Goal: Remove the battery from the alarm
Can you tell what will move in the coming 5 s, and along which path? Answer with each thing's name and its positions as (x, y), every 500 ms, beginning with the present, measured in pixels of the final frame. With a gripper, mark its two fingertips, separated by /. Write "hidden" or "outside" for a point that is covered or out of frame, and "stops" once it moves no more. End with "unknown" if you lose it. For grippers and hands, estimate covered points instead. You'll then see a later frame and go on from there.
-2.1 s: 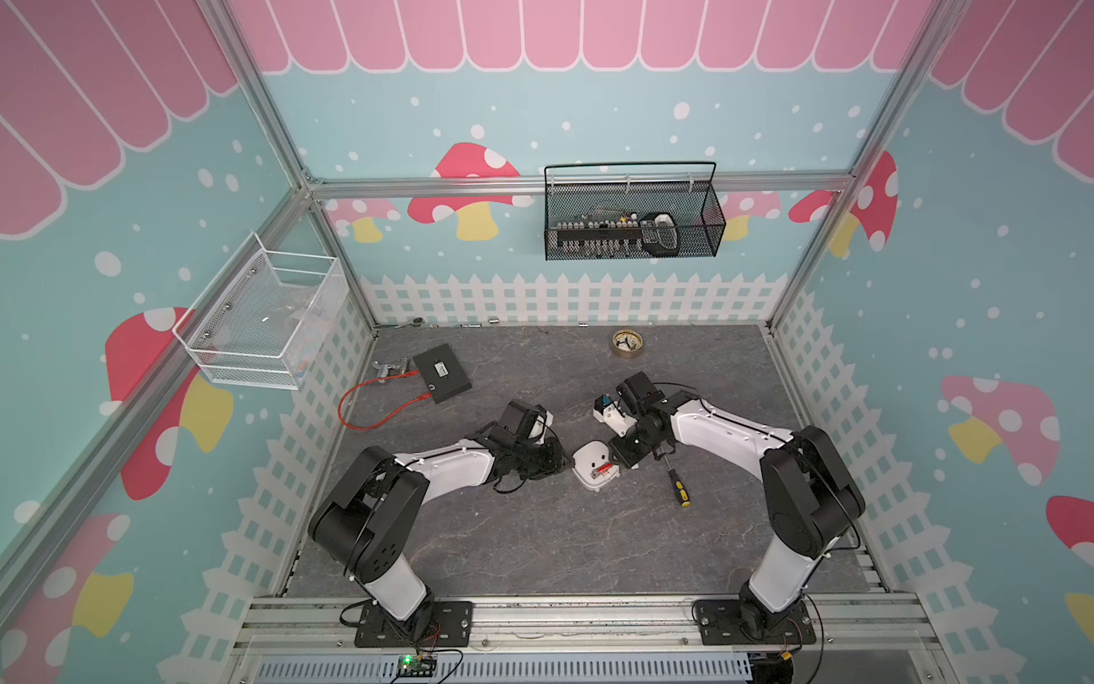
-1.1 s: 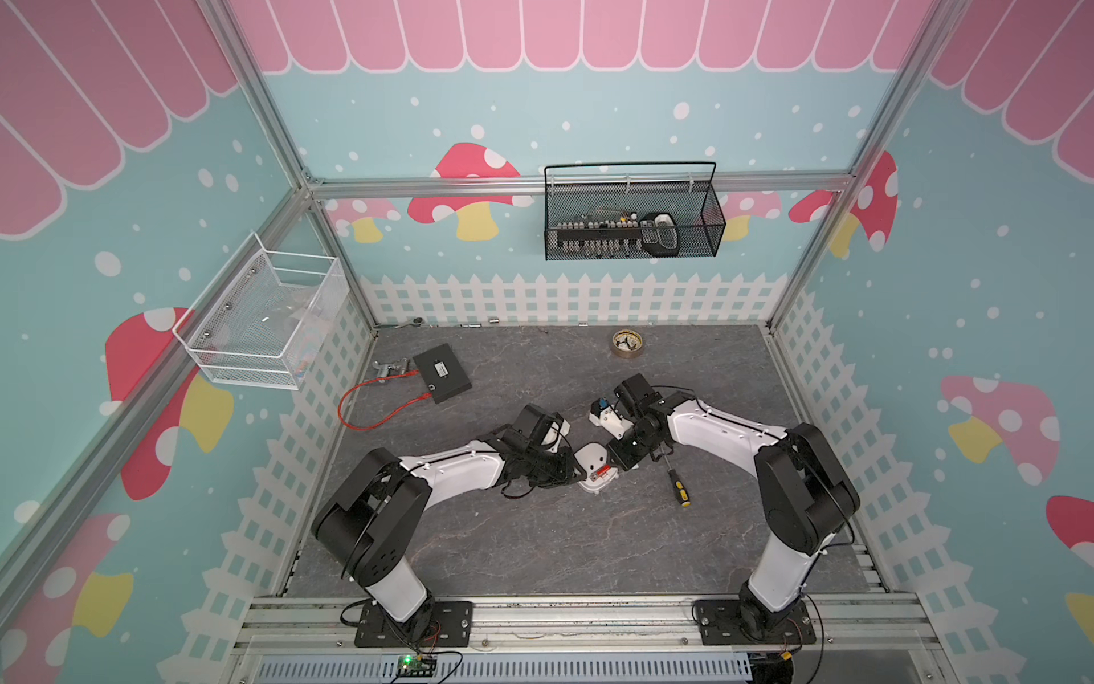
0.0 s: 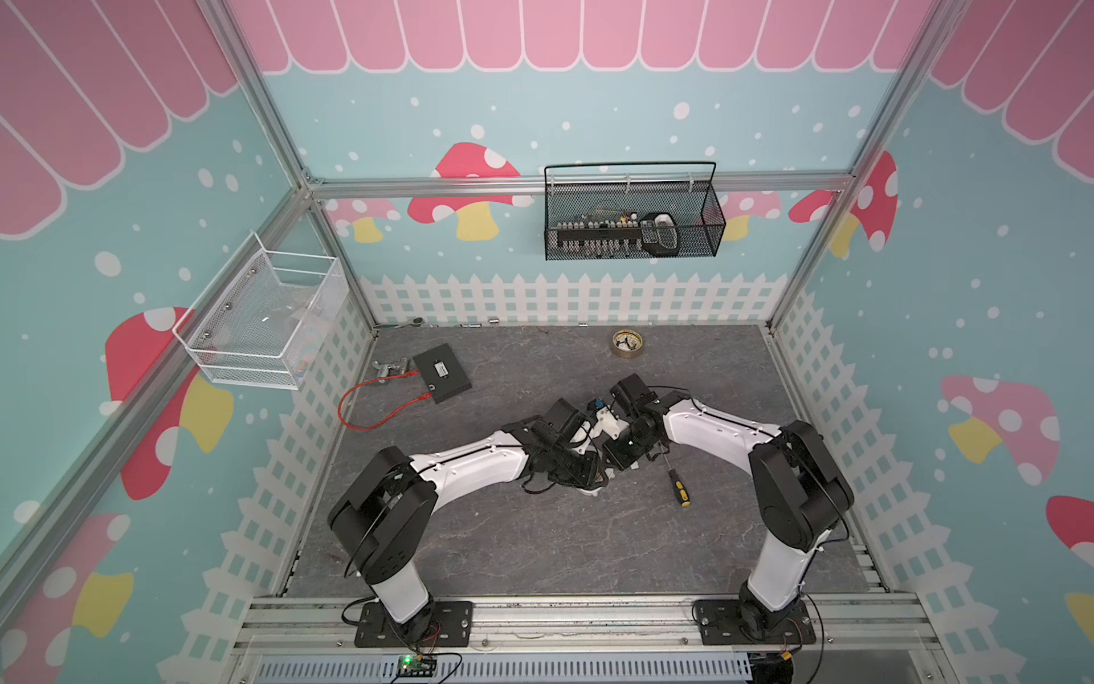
robot's right gripper: (605, 465)/(610, 460) (604, 464)/(610, 459) (604, 464)/(610, 459) (604, 464)/(610, 459) (604, 464)/(610, 459) (604, 464)/(610, 460) (604, 464)/(610, 460) (604, 464)/(610, 460) (604, 464)/(610, 460) (605, 458)/(615, 451) (606, 432)/(617, 424)

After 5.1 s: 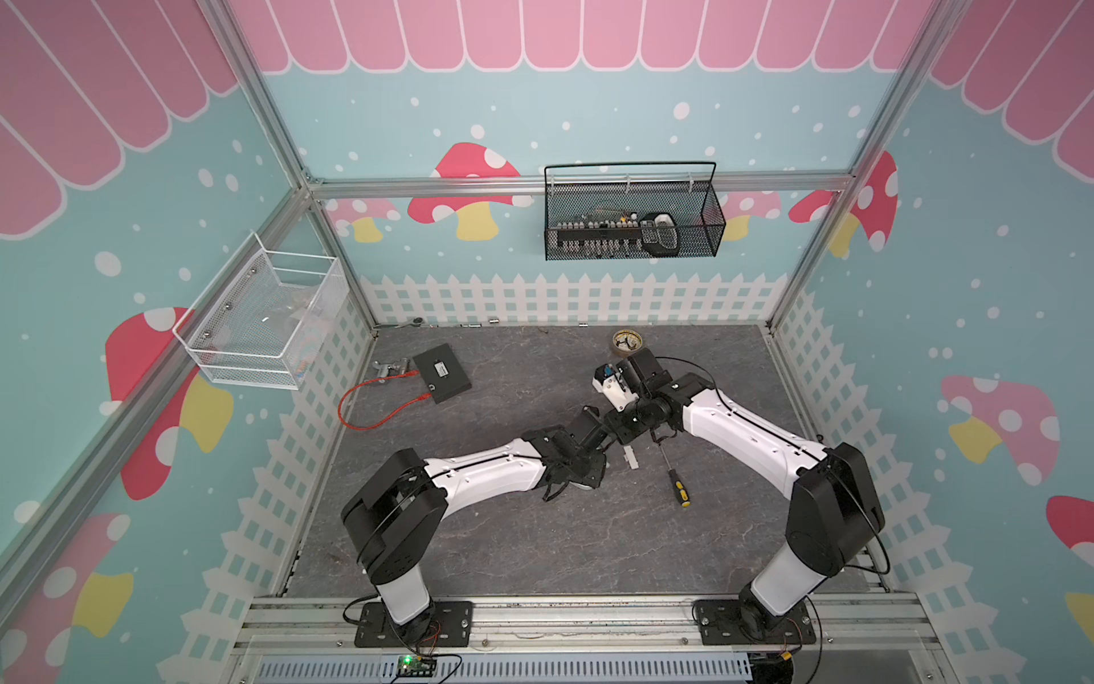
robot's left gripper: (589, 465)/(594, 467) (604, 458)/(609, 459) (643, 462)/(648, 464) (654, 471)/(658, 472) (646, 473)/(654, 475) (640, 474)/(656, 478) (571, 400)/(590, 399) (546, 432)/(563, 430) (555, 443)/(571, 441) (556, 452)/(571, 449) (543, 453)/(559, 450)
robot's right gripper: (607, 431)/(618, 423) (651, 397)/(667, 392) (689, 381)/(708, 379) (700, 376)/(719, 375) (700, 378)/(720, 376) (698, 379)/(719, 377) (668, 396)/(682, 395) (618, 462)/(624, 462) (608, 470)/(615, 469) (596, 457)/(604, 455) (620, 441)/(631, 438)

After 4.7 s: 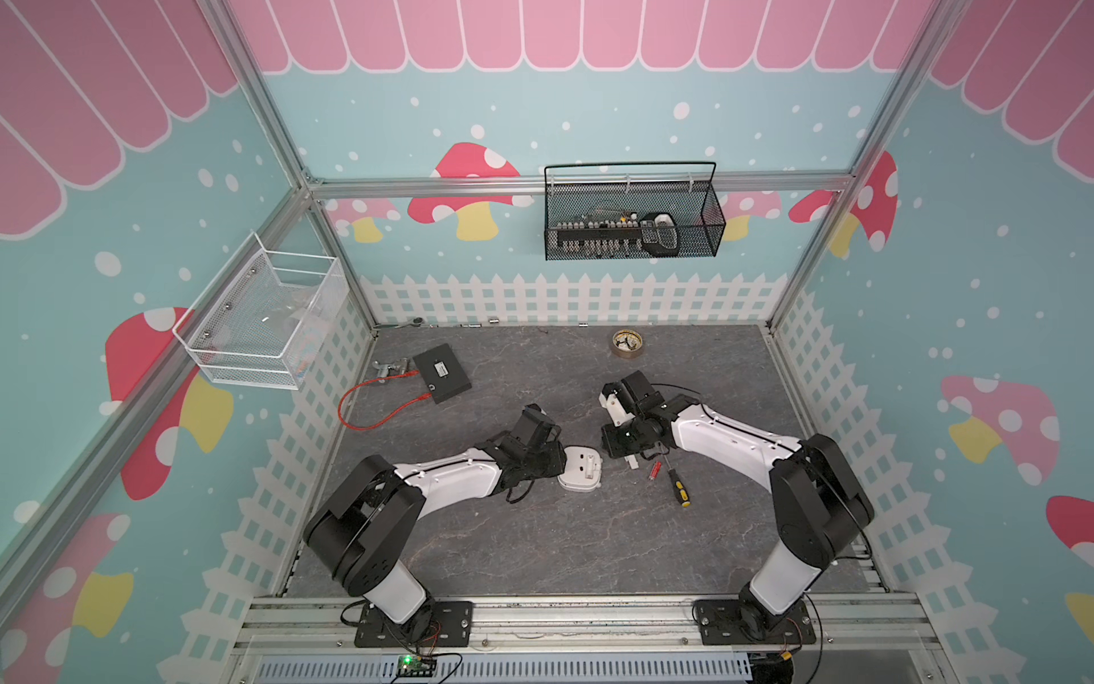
white battery cover: (631, 457) (631, 457) (631, 457) (631, 457) (631, 455) (601, 421) (573, 421) (557, 426) (552, 427) stops
robot's left gripper: (552, 460)/(566, 457) (541, 448)/(557, 443) (537, 447)/(553, 443) (537, 447)/(553, 443) (537, 446)/(553, 442) (502, 407)/(532, 397) (520, 402)/(517, 401) (544, 412)/(538, 411) (550, 412)/(543, 410) stops
robot's right gripper: (602, 448)/(612, 446) (625, 454)/(635, 450) (624, 457)/(633, 454) (622, 458)/(629, 455) (625, 456)/(627, 455) (605, 412)/(606, 412) (576, 416)/(576, 417) (561, 422)/(560, 423) stops

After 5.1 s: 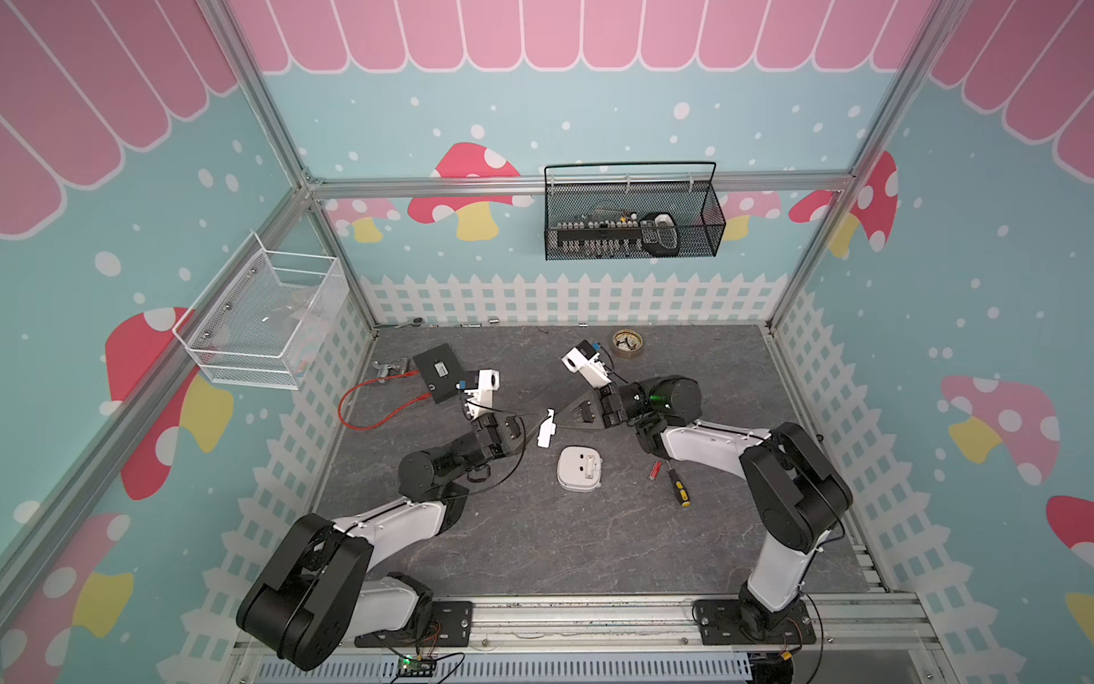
white battery cover: (547, 429) (543, 420) (540, 412) (542, 412) (540, 412) (541, 413) (542, 414) (541, 413) (546, 412) (583, 430) (593, 448)
robot's left gripper: (548, 413)/(547, 413) (532, 402)/(532, 403) (536, 397)/(536, 397) (538, 399)/(538, 399) (539, 398)/(539, 398) (541, 399)/(541, 399) (541, 400)/(541, 399) (540, 401)/(540, 400) (540, 411)/(542, 401) (526, 382)/(544, 371) (542, 454)/(570, 446)
robot's right gripper: (554, 420)/(553, 421) (578, 416)/(573, 418) (558, 412)/(559, 407) (551, 411)/(555, 407) (545, 414)/(548, 411) (544, 415)/(546, 413) (545, 415)/(546, 414) (545, 415)/(546, 414) (546, 411)/(546, 411) (589, 427)/(591, 428) (601, 460)/(603, 461)

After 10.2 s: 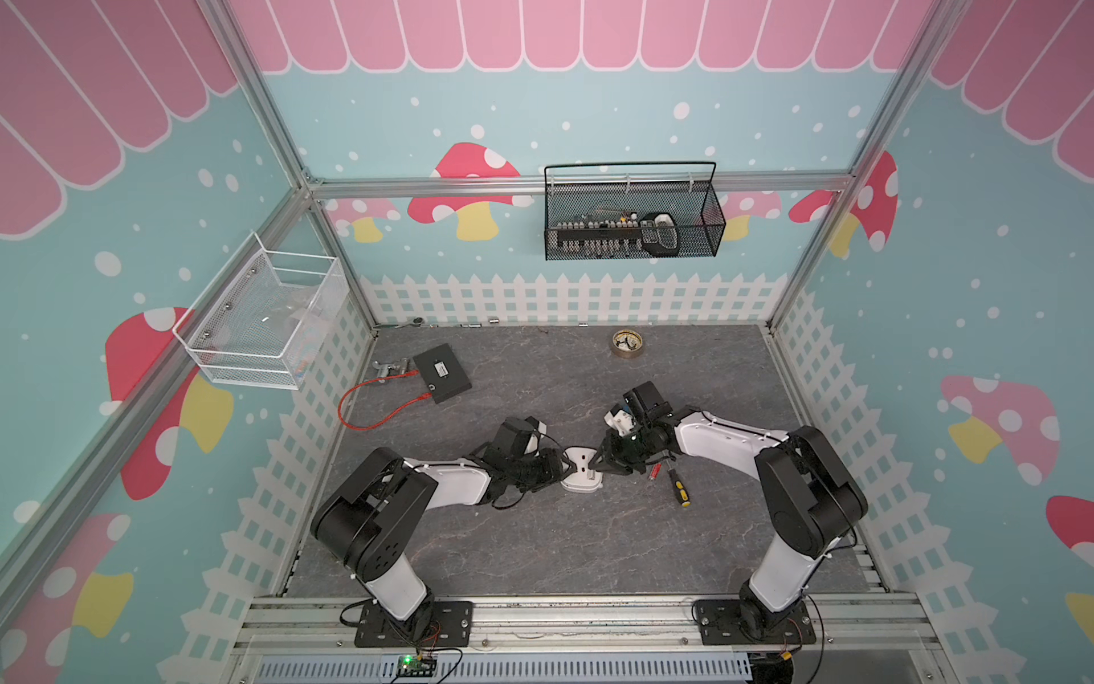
robot's right gripper: (590, 466)/(597, 469) (590, 465)/(598, 470) (605, 468)/(610, 470) (597, 448)/(597, 448) (600, 458)/(601, 458) (596, 468)/(597, 468) (598, 445)/(609, 444) (596, 476)/(611, 481) (587, 472)/(597, 478) (569, 441)/(577, 444) (593, 451)/(609, 457)

